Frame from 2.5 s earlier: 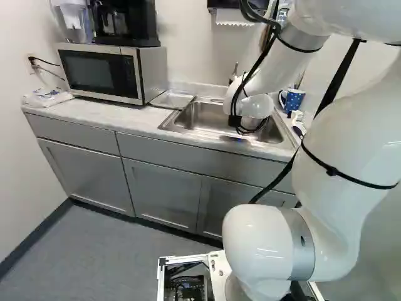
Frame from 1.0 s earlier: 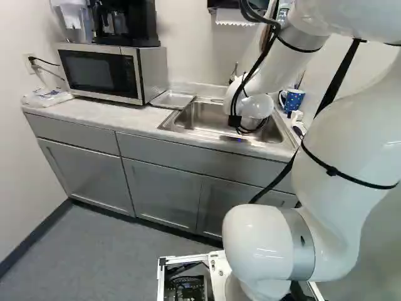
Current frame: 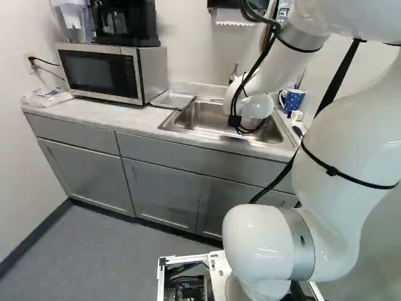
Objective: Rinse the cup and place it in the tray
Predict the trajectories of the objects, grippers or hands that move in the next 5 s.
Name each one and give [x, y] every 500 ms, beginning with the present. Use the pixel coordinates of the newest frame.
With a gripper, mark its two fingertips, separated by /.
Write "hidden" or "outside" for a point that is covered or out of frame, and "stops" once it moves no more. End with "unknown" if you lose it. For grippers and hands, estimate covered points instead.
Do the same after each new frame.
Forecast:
dark plastic cup: [236, 112] [236, 112] [236, 112] [236, 112] [236, 112] [236, 112] [235, 112] [229, 112] [220, 111] [211, 107] [204, 104]
robot gripper: [229, 107]/[244, 109] [229, 107]/[244, 109] [229, 107]/[244, 109] [229, 107]/[244, 109] [229, 107]/[244, 109] [229, 107]/[244, 109] [228, 107]/[243, 109] [222, 107]/[238, 109] [213, 106]/[229, 108] [203, 103]/[219, 104] [196, 99]/[212, 100]

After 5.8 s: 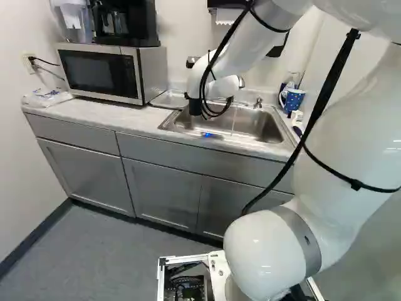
dark plastic cup: [196, 100] [195, 100] [194, 100] [193, 100] [192, 100] [191, 99] [190, 98] stops
robot gripper: [187, 96]/[204, 97] [187, 95]/[204, 98] [188, 92]/[203, 100] [190, 90]/[201, 103] [194, 89]/[199, 103] [195, 89]/[198, 103] [196, 88]/[197, 103] [197, 88]/[195, 103] stops

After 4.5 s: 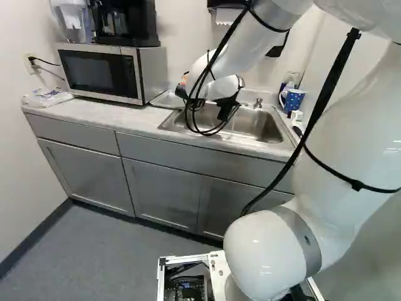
robot gripper: [199, 90]/[194, 103] [199, 90]/[194, 103] [199, 90]/[194, 103] [199, 90]/[194, 103] [198, 89]/[195, 103] [197, 89]/[196, 103] [195, 88]/[198, 103] [194, 89]/[199, 103] [192, 90]/[200, 103] [190, 91]/[202, 101] [187, 93]/[203, 99]

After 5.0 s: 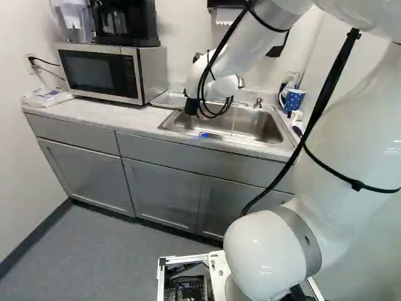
dark plastic cup: [195, 100] [195, 100] [195, 98] [193, 90] [187, 84] [183, 83] [181, 87] [180, 91] stops
robot gripper: [187, 93]/[203, 99] [187, 95]/[204, 97] [186, 94]/[203, 95] [185, 85]/[201, 86] [179, 80]/[195, 80] [175, 79]/[190, 79] [174, 83]/[189, 83] [172, 87]/[187, 87] [172, 87]/[187, 87] [170, 87]/[189, 87] [169, 84]/[191, 84]

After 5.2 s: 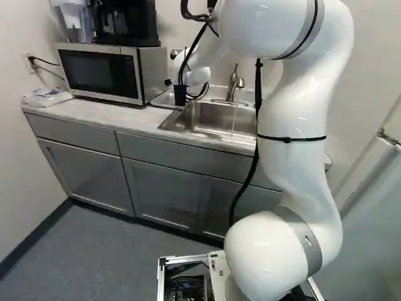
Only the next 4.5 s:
robot gripper: [168, 83]/[192, 83] [167, 77]/[192, 77] [167, 70]/[193, 70] [169, 62]/[196, 63] [175, 56]/[201, 57] [181, 50]/[208, 51] [188, 45]/[215, 46] [197, 40]/[225, 42] [207, 41]/[234, 43] [209, 45]/[236, 46]

